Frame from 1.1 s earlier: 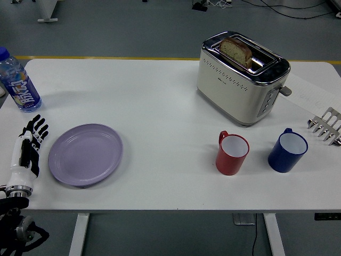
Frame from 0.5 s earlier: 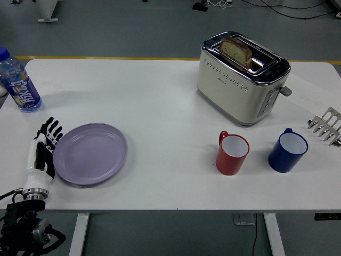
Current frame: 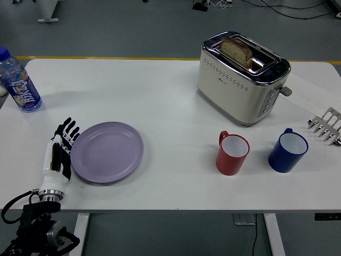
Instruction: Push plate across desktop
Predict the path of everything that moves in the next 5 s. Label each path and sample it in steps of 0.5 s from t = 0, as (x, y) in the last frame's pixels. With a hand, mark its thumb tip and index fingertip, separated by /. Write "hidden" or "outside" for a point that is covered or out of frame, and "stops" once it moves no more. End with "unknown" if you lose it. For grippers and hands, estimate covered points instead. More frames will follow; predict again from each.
purple plate: (107, 153) (126, 157) (143, 163) (159, 169) (162, 171) stops
black and white robot hand: (61, 126)/(70, 118) (80, 129)/(91, 122) (98, 132)/(111, 124) (116, 134)/(130, 126) (95, 119)/(111, 111) (39, 95)/(55, 86) (0, 88)/(15, 80) (0, 96)/(14, 92) (0, 99)/(11, 96) (0, 100)/(6, 97) (0, 100)/(7, 97)

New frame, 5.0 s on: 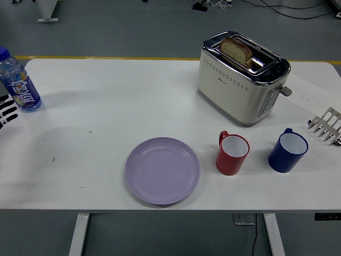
black and white robot hand: (0, 100)/(7, 97) (0, 100)/(10, 97) (0, 101)/(10, 98) (0, 102)/(9, 99) (0, 100)/(6, 97) (0, 100)/(4, 97) (0, 101)/(3, 97) (0, 103)/(0, 99) (0, 100)/(0, 97) (0, 100)/(5, 97) (0, 101)/(8, 98)

